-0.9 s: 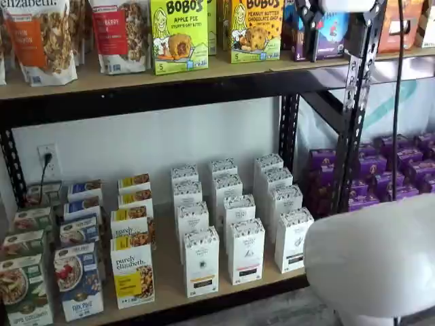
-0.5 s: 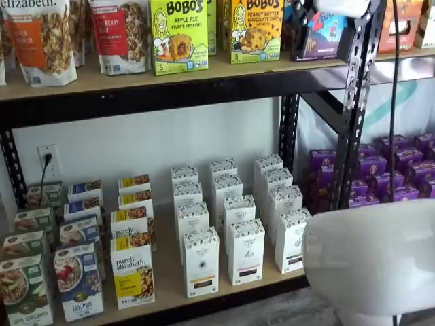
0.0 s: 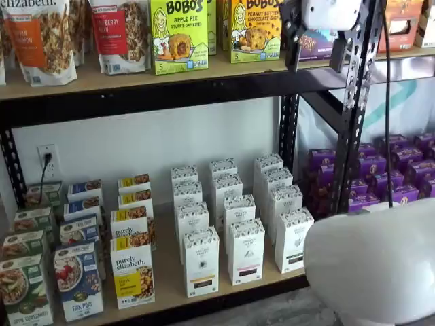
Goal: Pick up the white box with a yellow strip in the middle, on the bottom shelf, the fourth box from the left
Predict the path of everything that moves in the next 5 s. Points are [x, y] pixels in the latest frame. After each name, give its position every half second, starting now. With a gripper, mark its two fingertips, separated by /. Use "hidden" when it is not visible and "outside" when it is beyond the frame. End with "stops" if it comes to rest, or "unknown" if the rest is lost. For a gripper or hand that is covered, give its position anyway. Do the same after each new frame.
robot gripper: [294, 72]/[337, 73] [284, 100]/[325, 98] [268, 129]/[309, 124] [243, 159]/[283, 153] [232, 174]/[271, 168] [225, 185]/[263, 178] [220, 196]/[256, 188] [219, 206]/[253, 200] [219, 217]/[250, 211] [216, 222]/[247, 217] [213, 224]/[244, 219]

